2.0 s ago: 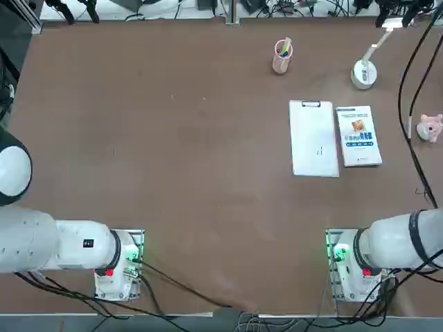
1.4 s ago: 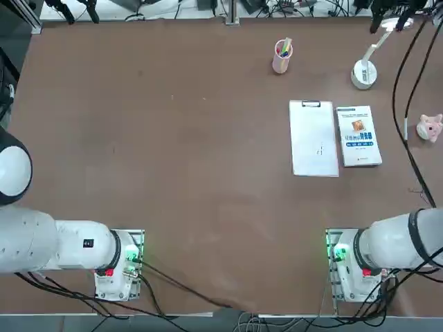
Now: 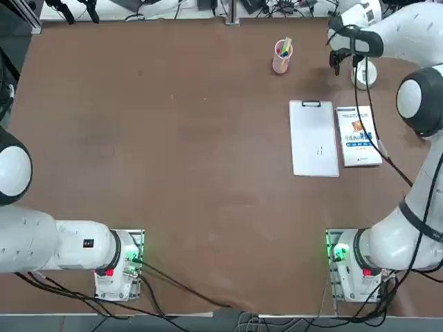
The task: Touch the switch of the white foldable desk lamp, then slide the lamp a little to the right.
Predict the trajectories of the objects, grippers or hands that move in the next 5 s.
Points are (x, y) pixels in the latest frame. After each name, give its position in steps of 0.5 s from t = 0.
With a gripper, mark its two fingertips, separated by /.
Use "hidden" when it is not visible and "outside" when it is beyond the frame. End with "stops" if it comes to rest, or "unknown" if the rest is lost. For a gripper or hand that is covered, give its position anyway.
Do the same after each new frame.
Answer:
right gripper: (336, 75)/(355, 68) (340, 77)/(359, 70) (342, 80)/(361, 74) (344, 82)/(364, 76) (344, 83)/(364, 77) (342, 82)/(363, 77) (341, 83)/(363, 77) (341, 83)/(363, 77) (341, 79)/(362, 74) (343, 69)/(362, 67) (347, 56)/(363, 61)

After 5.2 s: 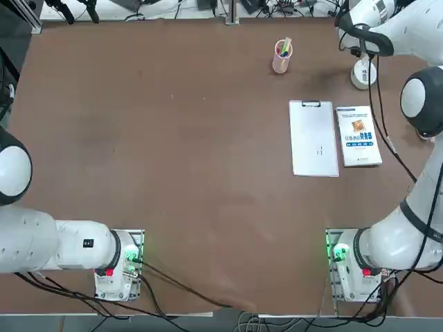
white foldable desk lamp: (377, 55) (377, 55) (377, 55) (377, 55) (377, 55) (377, 55) (377, 55) (379, 55) (383, 59) (394, 66) (399, 67)
right gripper: (350, 50)/(363, 58) (352, 47)/(368, 57) (351, 46)/(368, 58) (352, 47)/(369, 61) (356, 50)/(374, 65) (360, 54)/(378, 69) (364, 58)/(377, 69) (368, 61)/(375, 68) (374, 65)/(379, 69) (389, 65)/(393, 69) (396, 65)/(400, 68)

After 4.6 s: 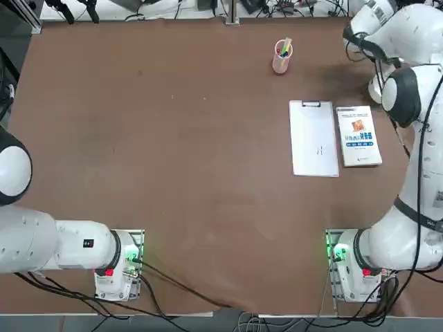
right gripper: (393, 65)/(397, 68) (397, 65)/(401, 68) (395, 67)/(399, 70) (395, 68)/(399, 71) (394, 67)/(399, 72) (391, 66)/(401, 73) (388, 65)/(403, 75) (387, 65)/(403, 75) (387, 65)/(403, 75) (384, 67)/(398, 69) (370, 65)/(385, 58)

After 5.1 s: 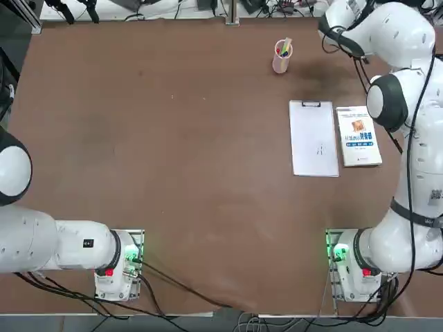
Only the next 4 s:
right gripper: (366, 64)/(381, 55) (351, 52)/(366, 38) (350, 41)/(367, 25) outside outside outside outside outside (379, 10)/(406, 10)

